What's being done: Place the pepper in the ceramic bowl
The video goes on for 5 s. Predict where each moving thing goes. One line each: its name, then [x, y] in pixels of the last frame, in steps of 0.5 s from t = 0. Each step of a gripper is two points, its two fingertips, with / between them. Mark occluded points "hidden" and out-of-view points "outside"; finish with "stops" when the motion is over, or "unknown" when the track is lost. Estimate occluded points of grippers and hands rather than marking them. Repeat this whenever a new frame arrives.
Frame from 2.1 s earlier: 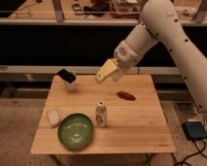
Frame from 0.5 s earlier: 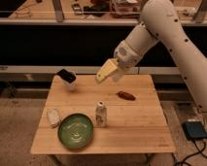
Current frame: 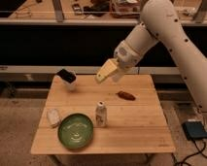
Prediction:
robot's right gripper: [114, 82]/[99, 84] [114, 82]/[99, 84] [122, 78]/[108, 86] [137, 75]/[126, 90] [130, 75]/[120, 90] [122, 76]/[114, 90] [123, 79]/[115, 92] [122, 80]/[114, 92] [128, 82]/[120, 94] [134, 85]/[126, 95] [134, 85]/[126, 95]

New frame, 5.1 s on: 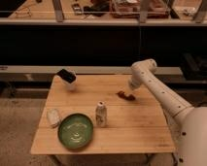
dark red pepper: [126, 96] [124, 93] [123, 90] [121, 87] [105, 87] [89, 88] [80, 89] [77, 92] [71, 107] [67, 126] [70, 132]
robot's right gripper: [134, 85]/[126, 96] [129, 87]/[122, 97] [127, 94]/[123, 100] [122, 87]/[121, 88] [109, 75]/[108, 75] [82, 80]/[82, 81] [82, 92]/[82, 93] [81, 92]/[81, 93] [70, 106]/[70, 108] [70, 125]/[70, 127] [72, 136]/[73, 139]

